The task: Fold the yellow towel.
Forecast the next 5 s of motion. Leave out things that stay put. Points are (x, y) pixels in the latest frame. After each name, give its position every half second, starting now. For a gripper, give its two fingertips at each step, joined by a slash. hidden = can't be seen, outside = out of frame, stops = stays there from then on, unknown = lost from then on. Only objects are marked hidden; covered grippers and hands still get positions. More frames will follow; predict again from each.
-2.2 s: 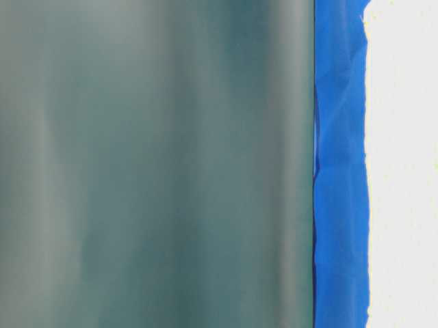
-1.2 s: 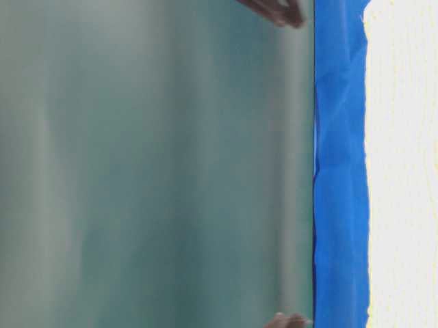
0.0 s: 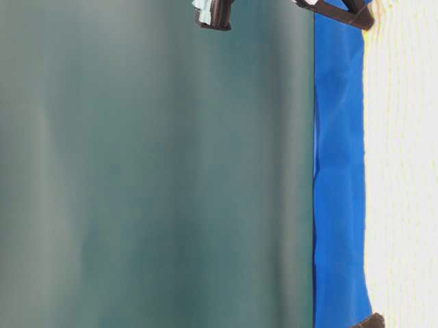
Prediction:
yellow striped towel: (402, 164) (395, 165) (390, 165) (398, 161) (424, 155) (428, 152) (430, 149) (430, 149) (430, 149) (431, 149) (430, 146)
left gripper: (383, 318)/(380, 316) (352, 319)/(349, 316) (348, 321)/(344, 318) outside outside outside outside outside outside outside outside
right gripper: (372, 25)/(369, 27) (343, 30)/(339, 33) (343, 22)/(339, 25) (355, 5)/(350, 9) outside outside outside outside outside outside outside

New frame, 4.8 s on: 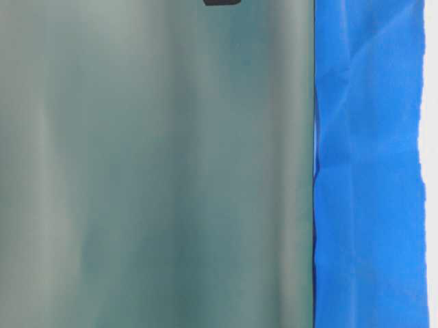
yellow striped towel: (431, 149) (427, 140) (378, 161) (358, 182) (339, 199) (332, 124) (326, 49) (361, 45) (378, 68) (385, 108) (387, 119)
left gripper: outside outside outside outside (274, 272)/(269, 266) (266, 146)/(260, 142) (257, 19)/(252, 19) (336, 0)/(329, 0) (414, 18)/(407, 17) (435, 91)/(428, 85) (435, 104)/(434, 97)
right gripper: outside outside outside outside (258, 68)/(254, 71) (249, 67)/(246, 71) (241, 67)/(238, 70) (254, 79)/(251, 83) (274, 102)/(271, 106) (292, 140)/(288, 144) (296, 149)/(291, 153)

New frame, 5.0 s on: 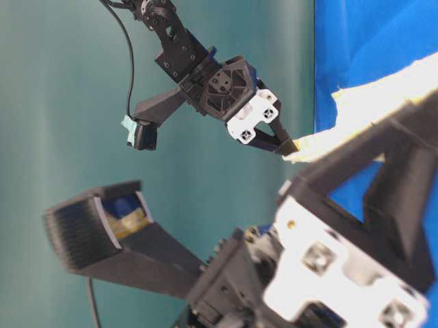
yellow striped towel: (387, 118) (396, 142) (396, 142) (396, 142) (396, 142) (396, 142) (393, 142) (386, 141) (379, 139) (377, 138) (383, 132)
left gripper: (437, 98)/(437, 92) (377, 233)/(352, 210) (269, 226)/(261, 220) (265, 207)/(257, 202) (308, 188)/(300, 184) (347, 181)/(340, 178) (358, 183)/(354, 180) (344, 183)/(340, 180) (331, 183)/(327, 180) (335, 183)/(330, 180) (372, 186)/(366, 182)
right gripper: (298, 149)/(293, 153) (269, 152)/(260, 153) (238, 95)/(233, 99) (250, 79)/(245, 83) (308, 98)/(302, 101) (349, 109)/(344, 112) (356, 111)/(352, 114) (341, 108)/(337, 112) (326, 106)/(322, 110) (321, 98)/(317, 102) (339, 75)/(334, 81)

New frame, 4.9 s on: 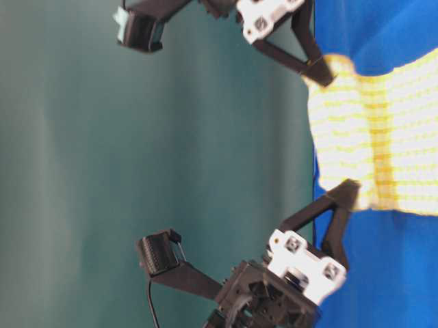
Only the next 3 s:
yellow striped towel: (380, 135) (400, 116) (408, 122) (415, 128) (420, 133) stops
left gripper: (359, 184)/(353, 181) (433, 191)/(424, 185) (434, 195)/(421, 190) (436, 198)/(418, 194) (413, 223)/(391, 214) (313, 307)/(295, 274) outside
right gripper: (332, 80)/(326, 85) (375, 54)/(368, 61) (398, 47)/(379, 62) (420, 41)/(389, 63) (437, 36)/(398, 64) outside outside

